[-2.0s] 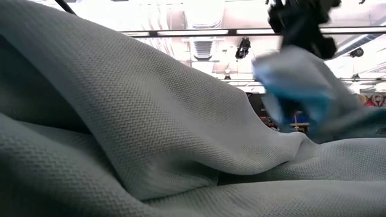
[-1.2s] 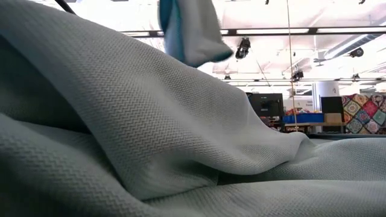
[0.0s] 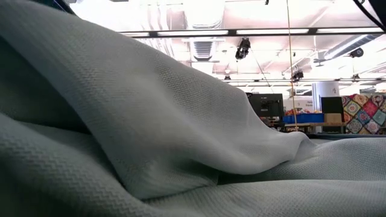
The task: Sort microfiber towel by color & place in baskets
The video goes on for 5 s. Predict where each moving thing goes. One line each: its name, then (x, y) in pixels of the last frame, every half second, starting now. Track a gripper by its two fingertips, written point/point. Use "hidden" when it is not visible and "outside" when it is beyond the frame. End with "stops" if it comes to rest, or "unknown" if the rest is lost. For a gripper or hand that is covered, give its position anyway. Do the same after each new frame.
pale blue towel with teal trim: (154, 134) (154, 134) (154, 134) (154, 134) (154, 134) (154, 134) (152, 133) (150, 133) (148, 133) (147, 131) (154, 123)
right gripper: outside outside outside outside (184, 31)/(163, 5) (201, 51)/(180, 26) (212, 82)/(203, 62) (222, 116)/(228, 102) (232, 151)/(253, 142) (236, 145)/(249, 137) (238, 142)/(246, 134)

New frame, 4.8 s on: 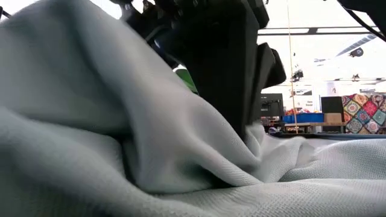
pale blue towel with teal trim: (147, 130) (166, 112) (108, 103) (80, 52) (75, 5) hidden (33, 27) (27, 66) (24, 79) stops

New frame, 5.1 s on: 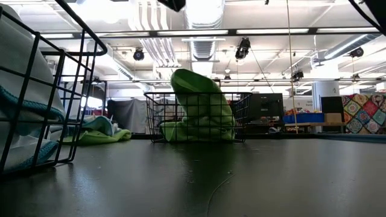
left gripper: outside outside outside outside (95, 53)/(91, 51) (97, 77)/(92, 75) (89, 95)/(81, 91) (77, 107)/(68, 104) (67, 113)/(60, 110) (63, 120)/(57, 116) (65, 131)/(59, 126)

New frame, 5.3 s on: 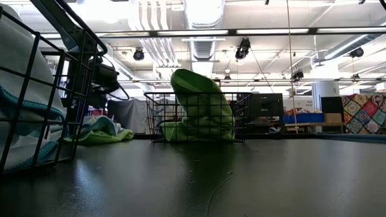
pale blue towel with teal trim: (84, 127) (86, 128) (89, 128) (94, 121) (99, 112) (104, 94) (96, 71) (76, 51) (43, 38) (14, 24) (4, 11)
left gripper: (68, 137)/(62, 131) (68, 137)/(63, 133) (69, 136)/(65, 134) (87, 110)/(83, 108) (110, 77)/(106, 76) (117, 35)/(114, 34) outside outside outside outside outside

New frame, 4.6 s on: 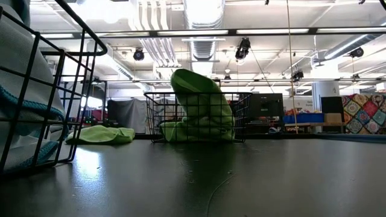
pale blue towel with teal trim: (23, 81) (23, 81) (23, 81) (23, 81) (23, 81) (23, 81) (23, 81) (23, 81) (23, 86) (24, 93) (24, 98)
pale blue towel with teal trim: (9, 21) (2, 9) hidden (42, 36) (59, 35) (66, 32) (69, 31) hidden hidden hidden (13, 37)

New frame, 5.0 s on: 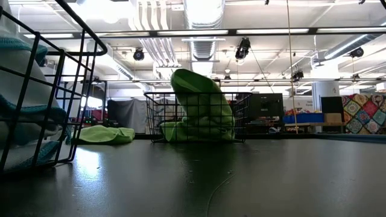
left gripper: outside outside (86, 25)/(83, 23) (91, 40)/(87, 39) (93, 69)/(89, 67) (95, 100)/(92, 98) (100, 112)/(94, 109) (98, 131)/(91, 128) (99, 139)/(92, 136) (99, 139)/(92, 136) (98, 139)/(95, 137)

